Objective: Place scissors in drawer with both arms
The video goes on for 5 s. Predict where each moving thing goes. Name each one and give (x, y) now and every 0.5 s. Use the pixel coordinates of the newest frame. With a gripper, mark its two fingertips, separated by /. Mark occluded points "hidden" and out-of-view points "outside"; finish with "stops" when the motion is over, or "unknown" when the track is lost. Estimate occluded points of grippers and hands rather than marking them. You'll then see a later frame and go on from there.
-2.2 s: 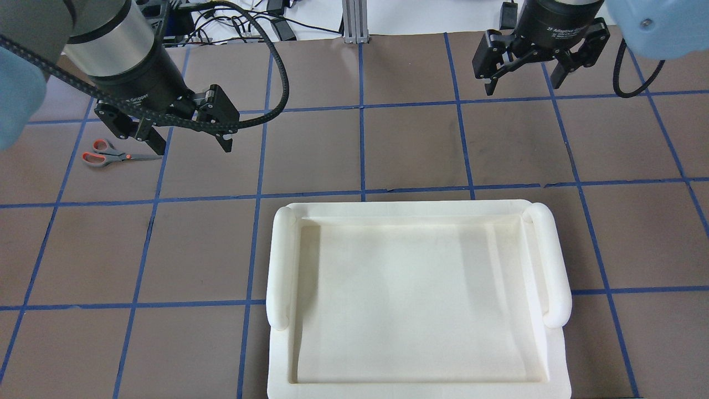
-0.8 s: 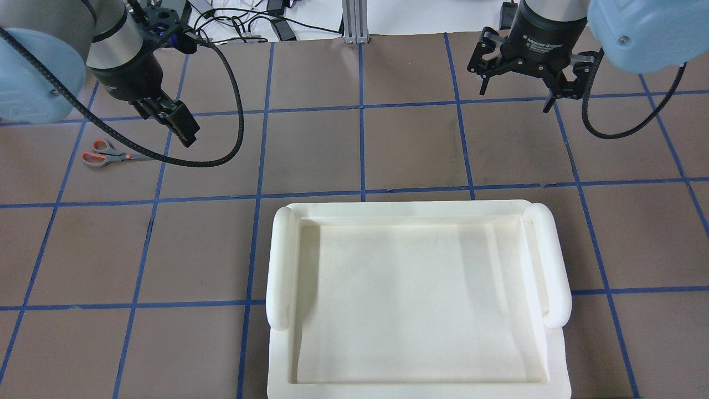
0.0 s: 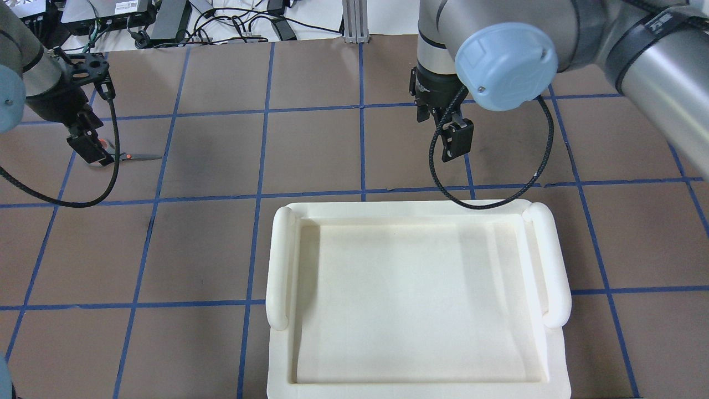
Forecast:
orange-handled scissors: (115, 155) (115, 155) (115, 155) (115, 155) (115, 155) (115, 156) (113, 157) (110, 154) (109, 148) (121, 132) (134, 117)
robot's left gripper: (101, 130)/(111, 162) (105, 134)/(98, 168) (111, 140)/(94, 170) (114, 141)/(103, 172) (121, 147)/(112, 175) (122, 149)/(113, 173) (119, 152)/(115, 166) (115, 149)/(112, 160) (115, 143)/(112, 154) (124, 126)/(121, 138) (142, 113)/(138, 126)
robot's right gripper: (425, 122)/(448, 158) (396, 152)/(412, 187) (386, 174)/(397, 207) (387, 183)/(396, 215) (389, 190)/(398, 220) (389, 193)/(398, 223) (389, 195)/(398, 224) (389, 198)/(398, 226) (387, 195)/(396, 223) (381, 179)/(392, 209) (379, 167)/(391, 196)

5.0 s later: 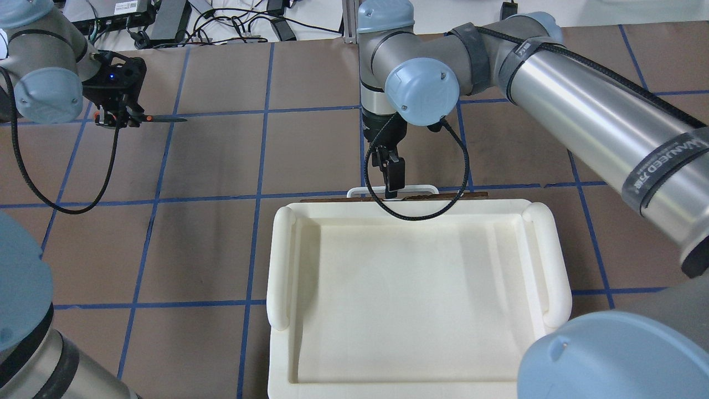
orange-handled scissors: (133, 117) (149, 113) (159, 106) (148, 101) (152, 103) (165, 107) (170, 123) (166, 127) (163, 129) (163, 131) (171, 132)
wooden drawer with white handle: (395, 246) (395, 238) (395, 228) (397, 219) (397, 210) (397, 203) (397, 196) (397, 192) stops
robot's left gripper: (141, 114)/(137, 126) (158, 109)/(155, 122) (166, 102)/(162, 116) (158, 94)/(153, 111) (163, 98)/(157, 115) (173, 101)/(169, 120) (177, 117)/(173, 136) (171, 122)/(167, 141) stops
robot's right gripper: (379, 167)/(391, 196) (379, 158)/(392, 187) (376, 151)/(390, 180) (378, 142)/(393, 170) (380, 135)/(394, 163) (377, 129)/(393, 156) (376, 122)/(392, 149) (377, 118)/(394, 145) (376, 116)/(394, 143) (374, 115)/(392, 141) (375, 111)/(396, 137)

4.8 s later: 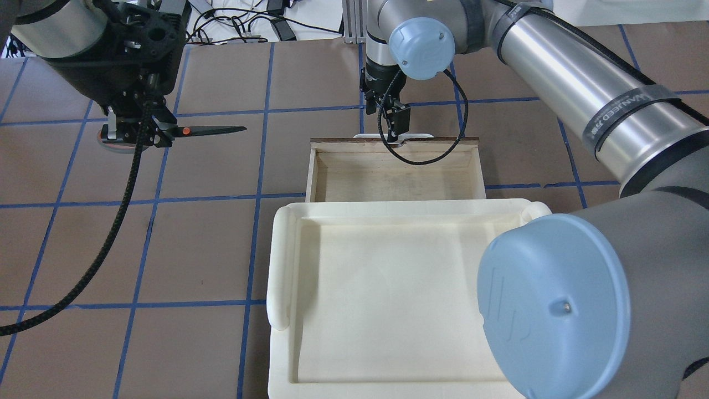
orange-handled scissors: (164, 132) (187, 131) (210, 131) (250, 135) (307, 144) (338, 153) (362, 166) (368, 182) (372, 195) (375, 199) (378, 203)
robot's left gripper: (172, 126)/(168, 145) (177, 127)/(173, 146) (201, 126)/(199, 144) (266, 128)/(266, 146) (316, 140)/(318, 157) (345, 149)/(347, 164) (368, 160)/(369, 175) (370, 179)/(371, 194) (372, 191)/(373, 205) (376, 199)/(377, 213) (377, 195)/(378, 217)
robot's right gripper: (373, 114)/(393, 140) (388, 94)/(417, 119) (438, 71)/(483, 87) (491, 51)/(546, 60) (489, 49)/(545, 55) (487, 51)/(543, 54) (494, 52)/(550, 53) (494, 54)/(550, 55) (496, 59)/(552, 59) (496, 62)/(552, 62) (495, 69)/(550, 70)

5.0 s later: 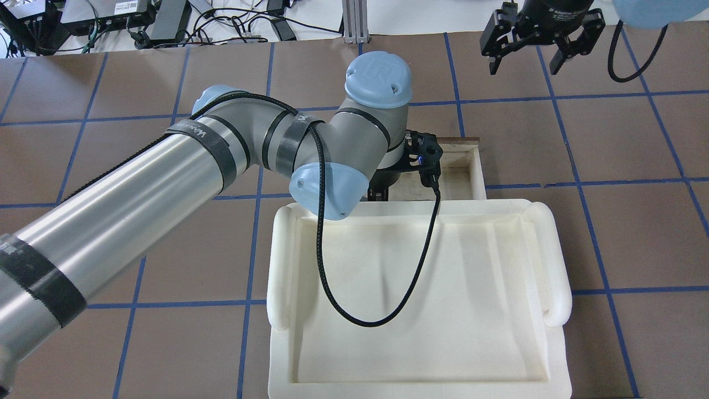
robot's left gripper: (377, 195)/(378, 217) (382, 171)/(384, 204) (374, 136)/(377, 172) (326, 129)/(336, 166) (233, 122)/(255, 156) (186, 125)/(231, 148) (144, 147)/(201, 155) (120, 149)/(179, 154) (138, 139)/(196, 140) stops
robot's right gripper: (495, 69)/(550, 69) (500, 75)/(557, 73) (495, 80)/(552, 76) (480, 85)/(537, 80) (472, 84)/(529, 82) (474, 87)/(530, 84) (475, 89)/(532, 86) (476, 89)/(533, 87) (477, 92)/(536, 91) (480, 94)/(538, 92) (488, 96)/(548, 92)

